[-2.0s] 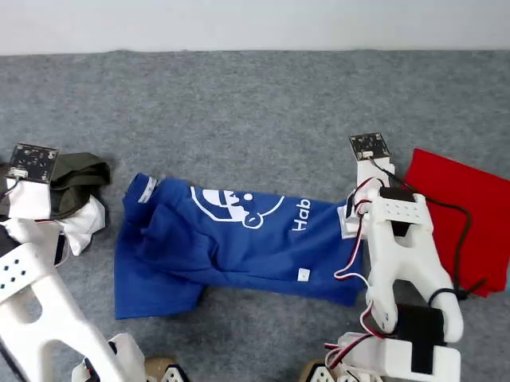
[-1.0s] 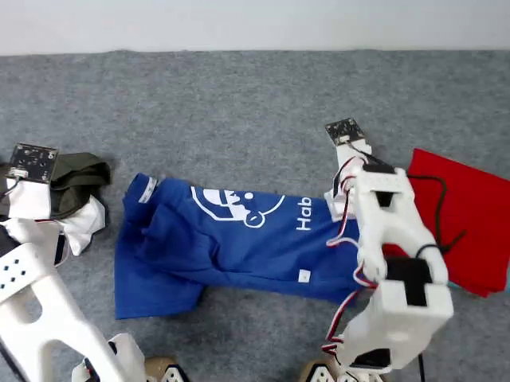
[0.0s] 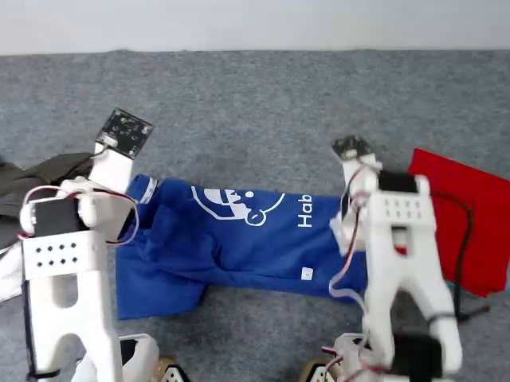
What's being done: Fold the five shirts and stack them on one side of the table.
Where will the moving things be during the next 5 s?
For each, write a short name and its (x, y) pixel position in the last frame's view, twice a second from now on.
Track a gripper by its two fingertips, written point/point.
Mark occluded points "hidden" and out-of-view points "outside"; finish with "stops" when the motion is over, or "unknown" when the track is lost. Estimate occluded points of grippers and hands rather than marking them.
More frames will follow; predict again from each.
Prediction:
left gripper: (131, 213)/(120, 209) (174, 202)/(163, 197) (192, 193)/(183, 188) (195, 178)/(186, 173) (184, 165)/(175, 161) (124, 170)/(114, 167) (59, 205)/(48, 206) (20, 247)/(10, 249) outside outside outside
right gripper: (350, 232)/(359, 229) (348, 247)/(358, 244) (347, 259)/(356, 257) (346, 260)/(355, 258) (346, 257)/(356, 255) (326, 245)/(335, 242) (268, 229)/(276, 224) (220, 216)/(230, 209) (181, 215)/(197, 203) (165, 217)/(175, 210) (149, 233)/(156, 226)

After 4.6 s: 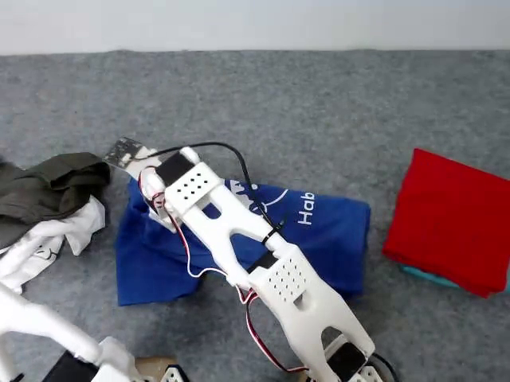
right gripper: (163, 218)/(171, 212) (146, 236)/(152, 230) (128, 255)/(134, 248) (136, 258)/(144, 249) (153, 274)/(160, 265) (164, 280)/(170, 272) (177, 287)/(184, 279) (224, 274)/(233, 268) (292, 240)/(305, 236) (328, 225)/(340, 223) (343, 223)/(352, 221)

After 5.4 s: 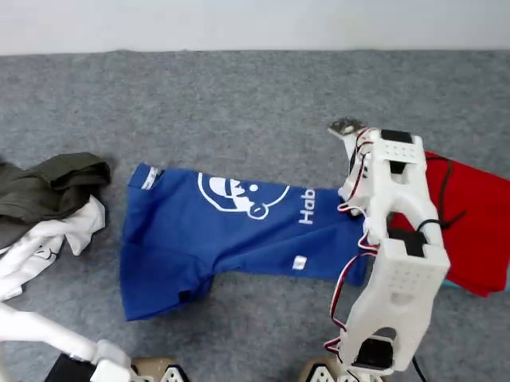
blue printed T-shirt: (233, 235) (235, 234) (235, 234) (235, 235) (236, 236) (244, 240) stops
right gripper: (352, 216)/(360, 216) (348, 216)/(363, 216) (343, 262)/(361, 260) (344, 265)/(357, 264) (345, 269)/(354, 268) (364, 274)/(373, 274) (326, 251)/(340, 248) (256, 268)/(268, 257) (199, 305)/(206, 287) (174, 306)/(179, 292) (169, 296)/(172, 288)

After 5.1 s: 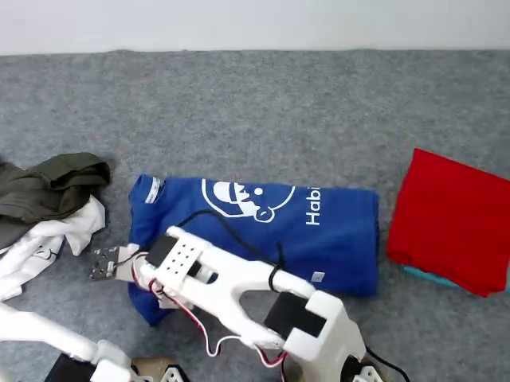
blue printed T-shirt: (242, 242) (248, 236) (253, 233) stops
right gripper: (168, 294)/(171, 286) (182, 262)/(186, 255) (190, 248)/(194, 241) (194, 217)/(203, 207) (163, 242)/(172, 232) (190, 226)/(198, 219) (199, 223)/(206, 217) (216, 219)/(224, 213) (261, 204)/(271, 200) (303, 196)/(315, 193) (331, 212)/(348, 210)

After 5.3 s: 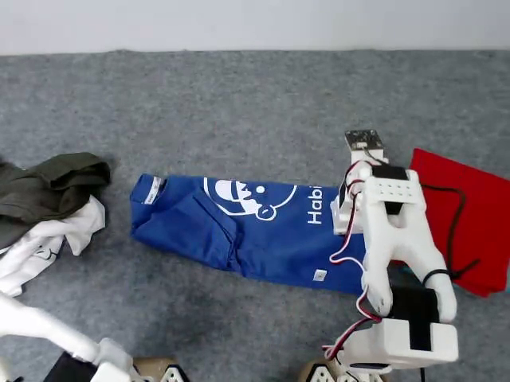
blue printed T-shirt: (257, 232) (257, 232) (251, 229) (228, 226) (204, 223) (196, 221) stops
right gripper: (348, 222)/(367, 220) (351, 243)/(367, 241) (338, 224)/(348, 222) (278, 217)/(286, 213) (204, 208)/(212, 202) (181, 197)/(190, 190) (182, 189)/(195, 179) (186, 186)/(201, 175) (194, 203)/(208, 193) (199, 217)/(206, 211) (198, 211)/(206, 205)

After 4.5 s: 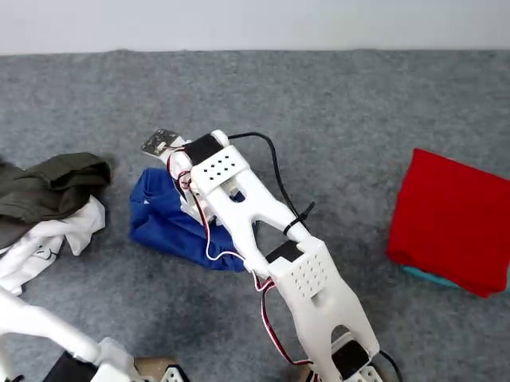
blue printed T-shirt: (194, 220) (194, 220) (189, 230) (187, 232) (184, 234) stops
right gripper: (199, 217)/(206, 211) (198, 211)/(206, 205) (144, 264)/(150, 257) (161, 240)/(169, 231) (177, 216)/(189, 206) (169, 222)/(181, 211) (155, 235)/(165, 225) (148, 247)/(157, 237) (170, 255)/(179, 246) (193, 262)/(201, 255) (210, 268)/(218, 262)

